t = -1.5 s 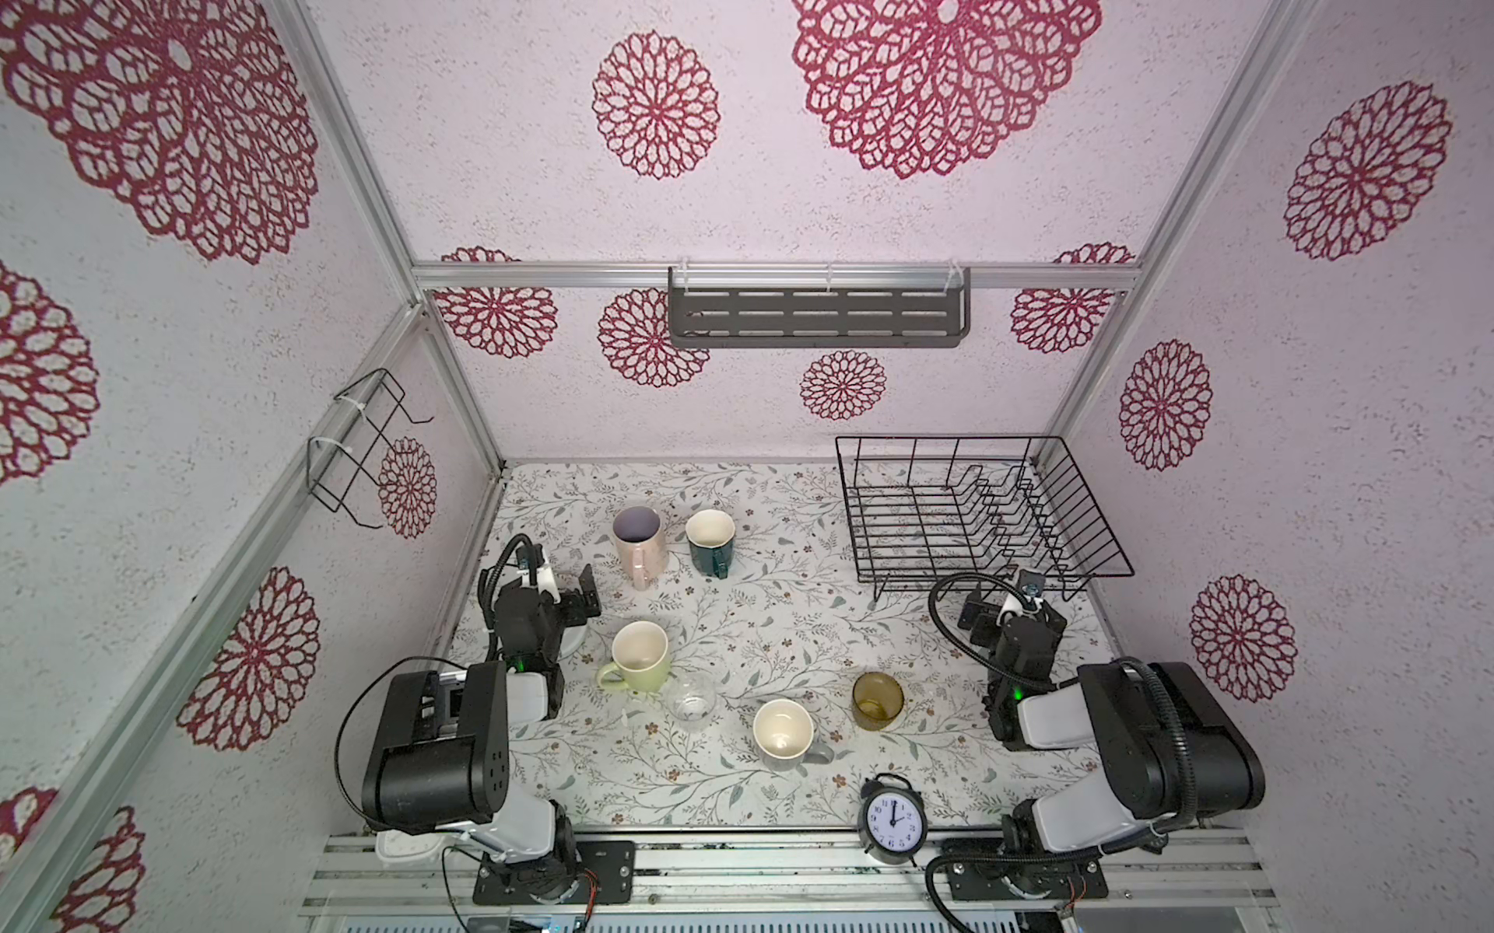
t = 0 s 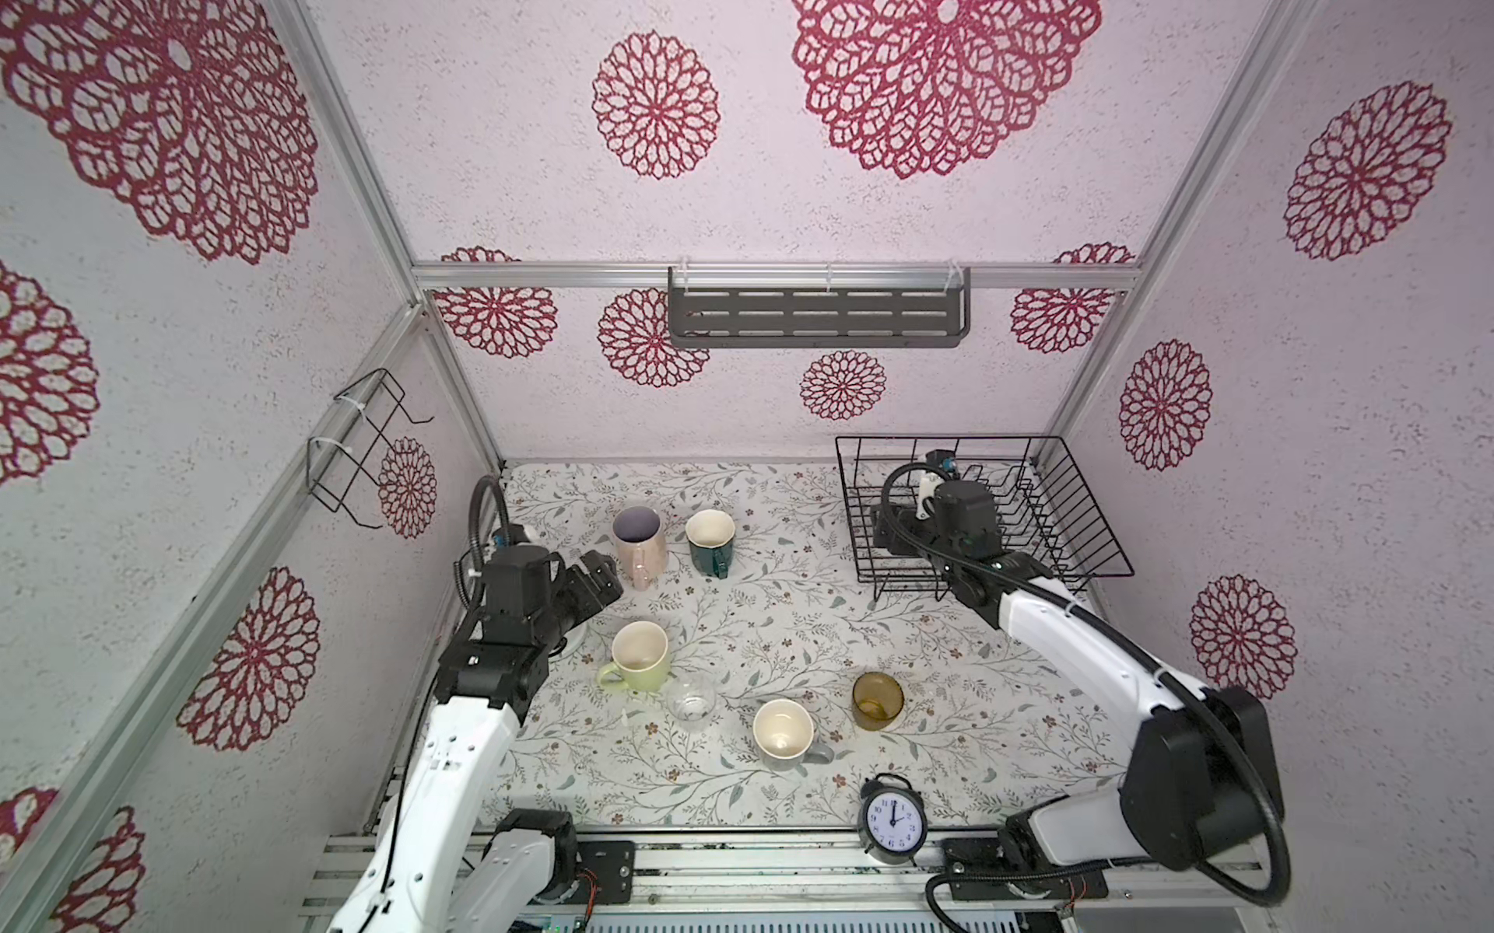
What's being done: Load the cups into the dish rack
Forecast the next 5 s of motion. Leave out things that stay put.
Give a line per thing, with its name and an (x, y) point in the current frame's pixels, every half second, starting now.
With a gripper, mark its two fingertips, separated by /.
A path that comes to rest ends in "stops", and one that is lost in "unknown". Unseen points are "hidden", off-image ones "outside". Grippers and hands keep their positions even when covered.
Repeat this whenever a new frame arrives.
black wire dish rack: (973, 513) (972, 513) (949, 521) (900, 539) stops
light green mug: (637, 655) (637, 655) (637, 655) (637, 655) (639, 655) (644, 658) (657, 653) (686, 616) (729, 570) (758, 557) (776, 563)
robot's left gripper: (558, 595)/(610, 562) (552, 664)/(613, 632) (557, 687)/(616, 656) (581, 681)/(630, 654) (599, 677)/(632, 664) (612, 645)/(650, 634) (629, 655)/(642, 652) (645, 634)/(651, 633) (711, 573)/(716, 571) (740, 566)/(743, 565) (761, 569)/(763, 568)
robot's right gripper: (874, 510)/(921, 514) (843, 553)/(867, 550) (828, 565)/(836, 564) (774, 607)/(798, 600) (798, 563)/(831, 557) (798, 568)/(830, 561) (807, 573)/(839, 566) (791, 577)/(833, 568) (784, 604)/(813, 572) (783, 612)/(793, 578) (767, 621)/(770, 584)

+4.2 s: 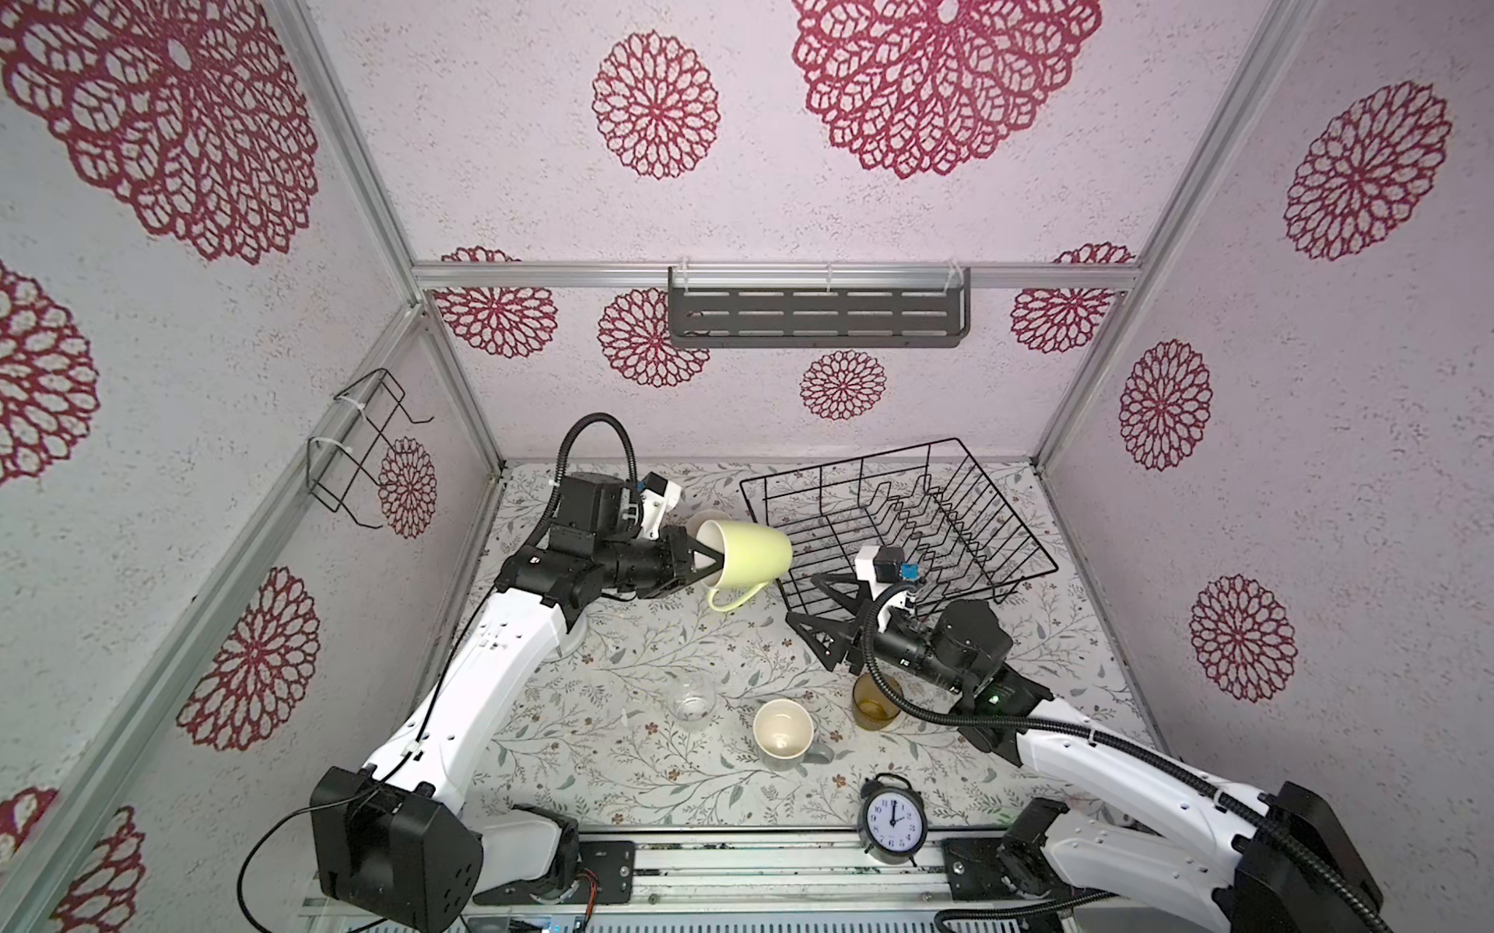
light green mug: (745, 557) (765, 557) (781, 568) (786, 569) (787, 563) (795, 534) (836, 492) (846, 508) stops
robot's left gripper: (722, 564)/(726, 562) (739, 560)/(742, 559) (762, 574)/(764, 573) (767, 573)/(769, 572) (766, 571)/(771, 570) (726, 565)/(748, 553) (627, 580)/(676, 557) (610, 601)/(662, 578) (595, 611)/(649, 588) (585, 619)/(640, 596) (585, 623)/(641, 600)
robot's right gripper: (788, 614)/(812, 578) (783, 596)/(789, 572) (766, 620)/(769, 587) (762, 612)/(759, 588) (760, 606)/(759, 598) (783, 573)/(784, 569) (842, 524)/(850, 522) (862, 533)/(870, 530) (866, 535)/(874, 532) (868, 528)/(875, 525) (860, 528)/(881, 522)

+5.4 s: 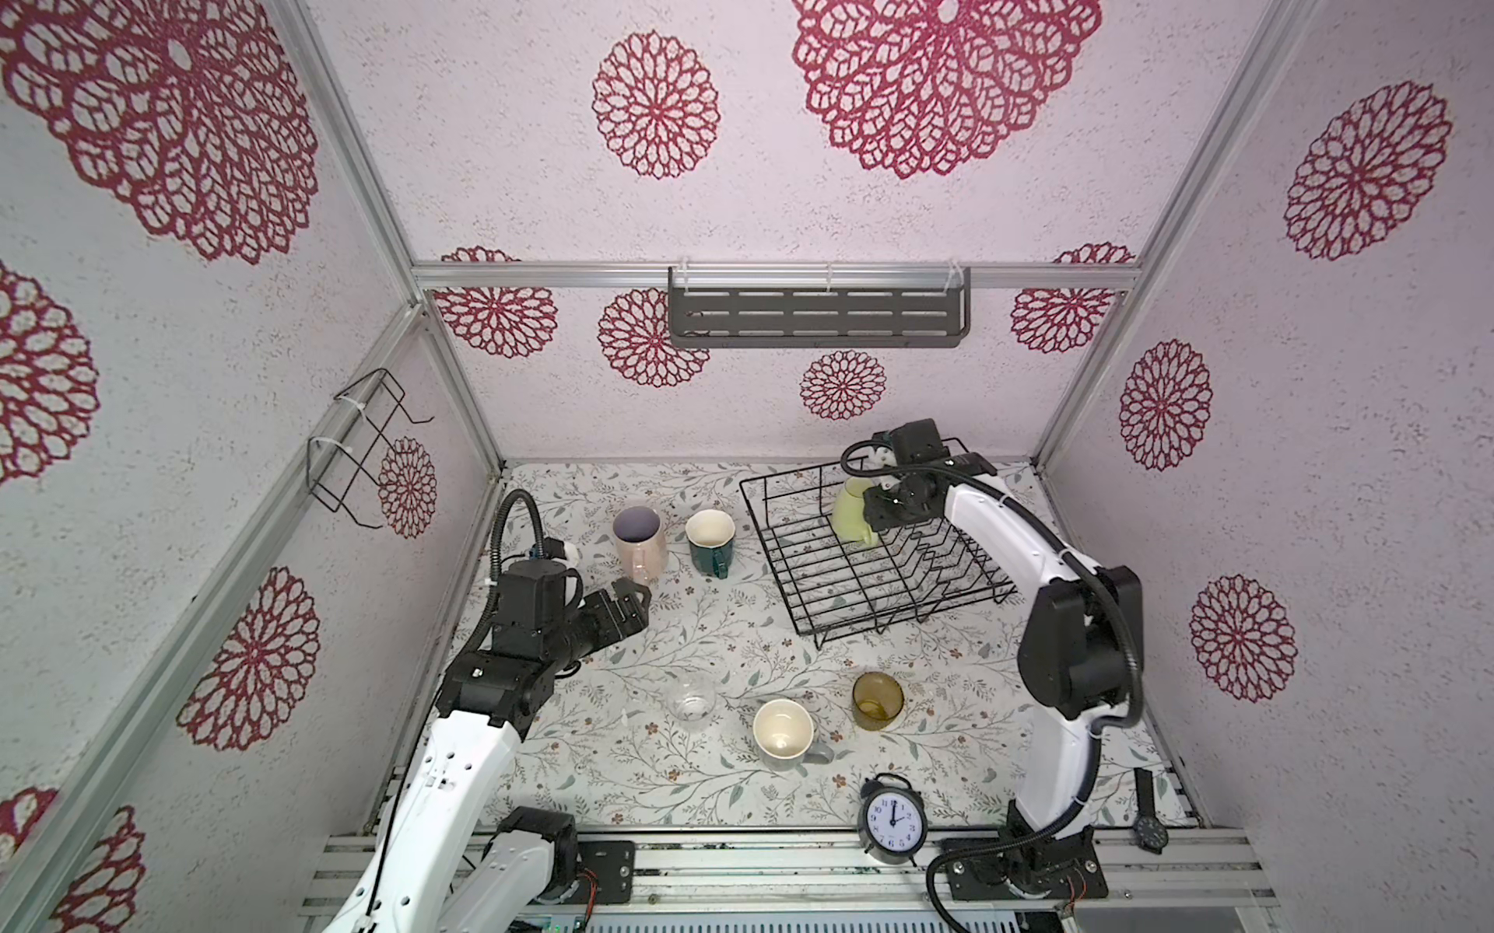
pink mug: (640, 543) (640, 543) (640, 543) hidden hidden hidden (637, 562) (646, 577) (672, 567) (703, 540) (733, 513)
robot's left gripper: (597, 617)/(650, 593) (622, 615)/(676, 591) (619, 573)/(667, 557) (627, 557)/(663, 549) (627, 576)/(659, 570) (634, 577)/(654, 573) (634, 594)/(645, 592) (637, 582)/(649, 579) (656, 599)/(668, 596) (692, 534)/(701, 528) (716, 525)/(722, 518)
robot's right gripper: (867, 515)/(893, 510) (885, 530)/(942, 524) (903, 531)/(959, 528) (914, 536)/(970, 535) (912, 543)/(968, 542) (912, 545)/(968, 544) (915, 544)/(971, 543) (913, 553)/(967, 554) (906, 557)/(957, 557) (880, 550)/(911, 556) (810, 561)/(820, 579)

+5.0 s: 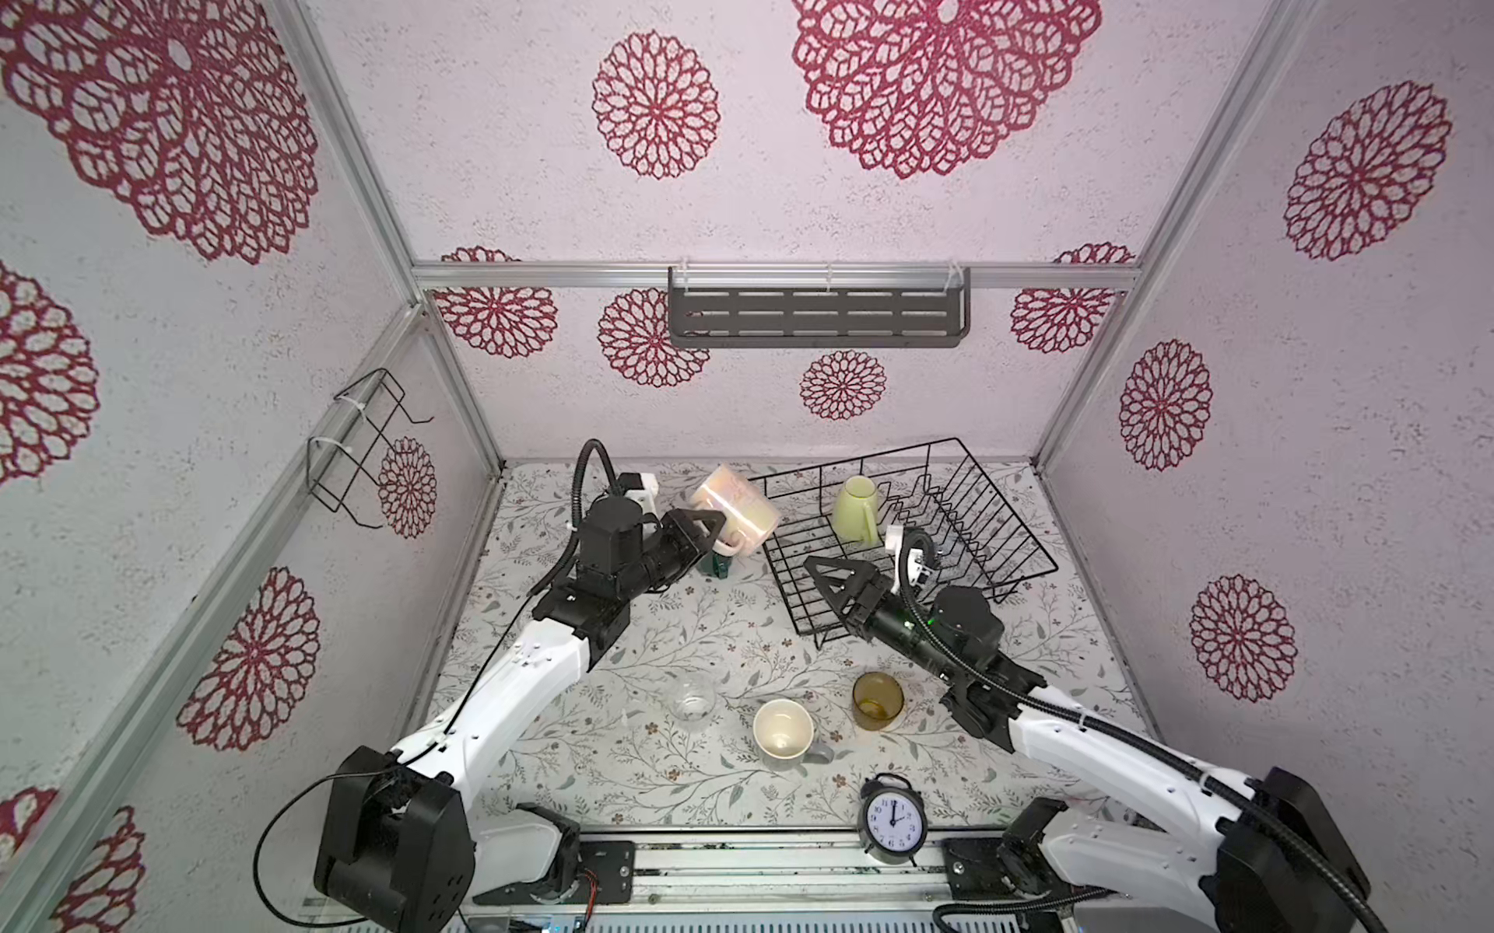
pink mug: (735, 511) (760, 500) (769, 513) (749, 546) (746, 561) (736, 572) (755, 566) (773, 560) (781, 560) stops
robot's left gripper: (717, 523)/(723, 516) (743, 511)/(747, 504) (765, 507)/(769, 501) (774, 511)/(775, 507) (759, 516)/(761, 512) (753, 535)/(756, 531) (772, 525)/(773, 521) (789, 517)/(790, 512) (794, 516)/(795, 511) stops
robot's right gripper: (807, 560)/(817, 579) (782, 541)/(779, 558) (776, 534)/(771, 550) (783, 539)/(777, 555) (805, 548)/(815, 558) (780, 616)/(822, 577) (763, 610)/(803, 565) (756, 597)/(797, 553) (753, 593)/(792, 547) (755, 588)/(790, 544) (767, 590)/(800, 547)

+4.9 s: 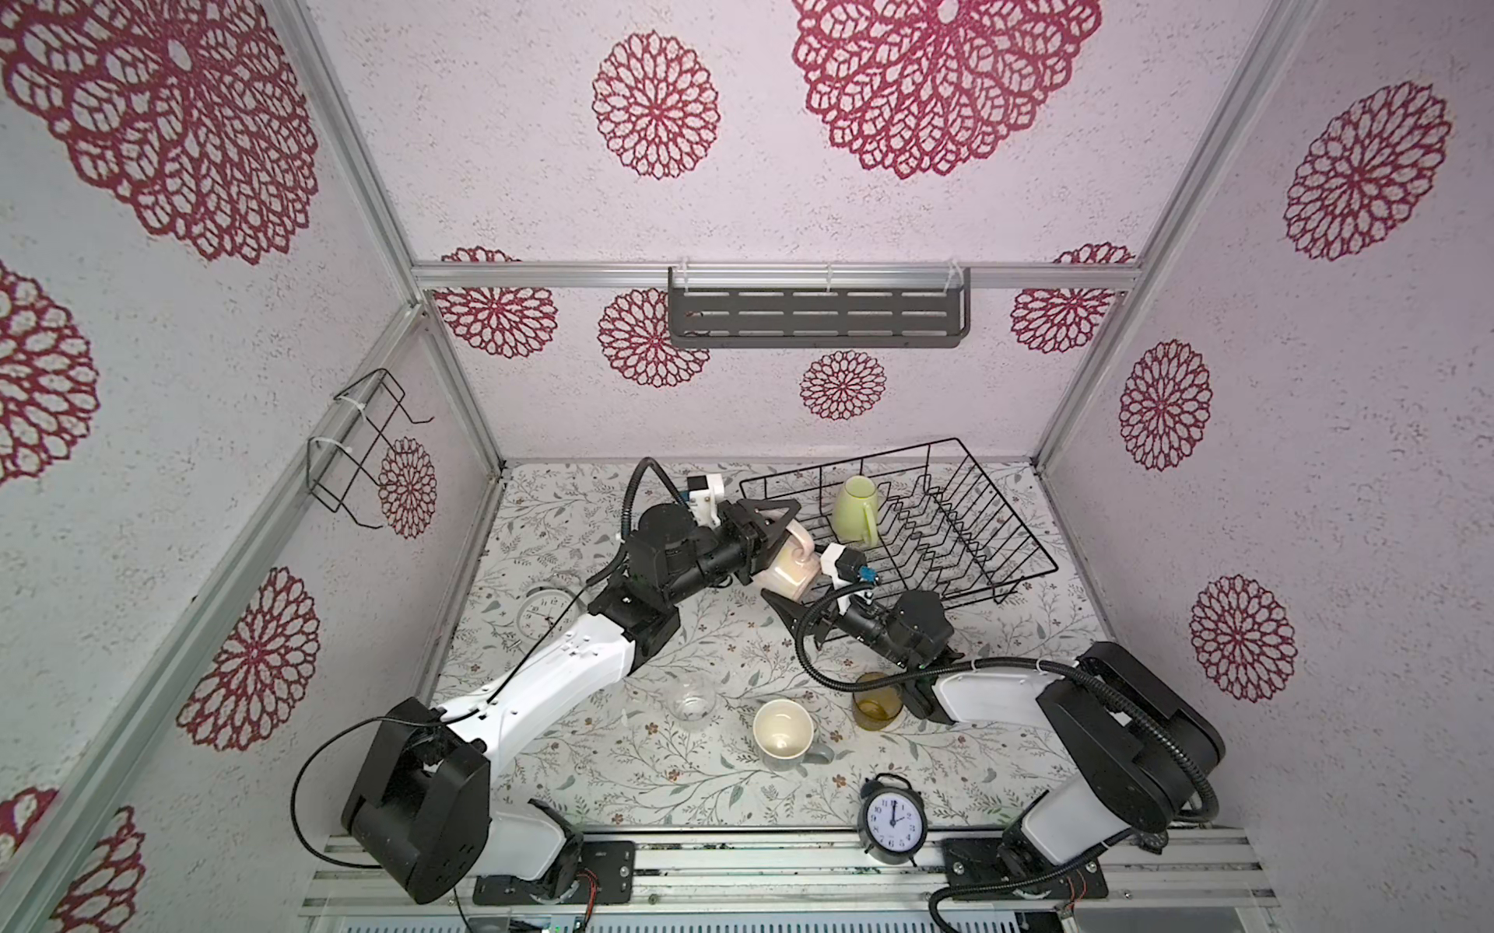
pink mug: (787, 560) (809, 551) (851, 536) (887, 514) (893, 553) (888, 551) stops
robot's left gripper: (795, 518)/(797, 503) (794, 517)/(798, 485) (766, 521)/(775, 487) (686, 546)/(706, 511) (652, 576)/(680, 541) (634, 586)/(666, 551) (634, 588)/(666, 553) (631, 592)/(663, 556) (624, 597)/(657, 562) (666, 594)/(709, 575) (734, 667)/(783, 677)
robot's right gripper: (765, 589)/(798, 546) (807, 588)/(844, 557) (841, 559)/(887, 539) (867, 545)/(916, 531) (875, 542)/(923, 531) (871, 543)/(917, 534) (865, 538)/(909, 530) (863, 538)/(911, 530) (863, 530)/(914, 519) (903, 484)/(964, 480) (919, 520)/(981, 518)

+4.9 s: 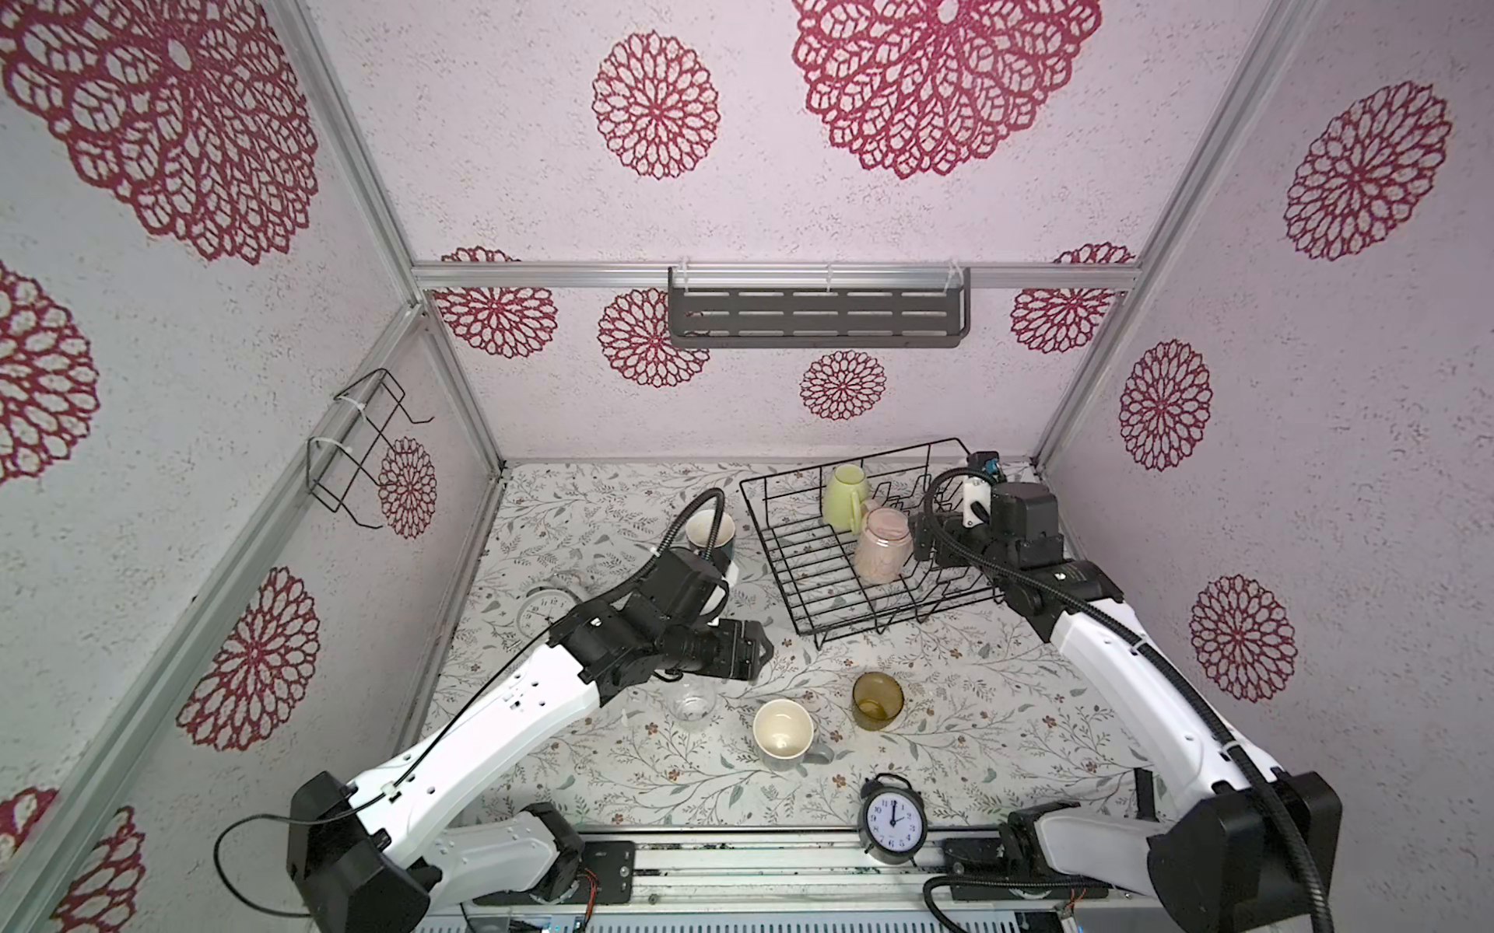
clear glass cup: (691, 697) (691, 697) (691, 697) hidden hidden (728, 561) (752, 535) (761, 531) (765, 530) (781, 533) hidden
robot's left gripper: (724, 650)/(773, 655) (710, 684)/(762, 699) (693, 693)/(730, 698) (711, 709)/(720, 711) (725, 646)/(729, 646) (736, 550)/(739, 549) (752, 523)/(755, 523) (762, 527)/(764, 526) (765, 529)/(766, 528) (754, 536)/(767, 530) (737, 544)/(754, 538)
robot's right gripper: (913, 520)/(974, 519) (928, 509)/(991, 512) (927, 513)/(989, 517) (924, 519)/(984, 526) (910, 520)/(963, 532) (835, 515)/(857, 549) (782, 515)/(777, 566) (767, 498)/(754, 547) (759, 502)/(755, 536) (776, 505)/(782, 531) (837, 537)/(871, 546)

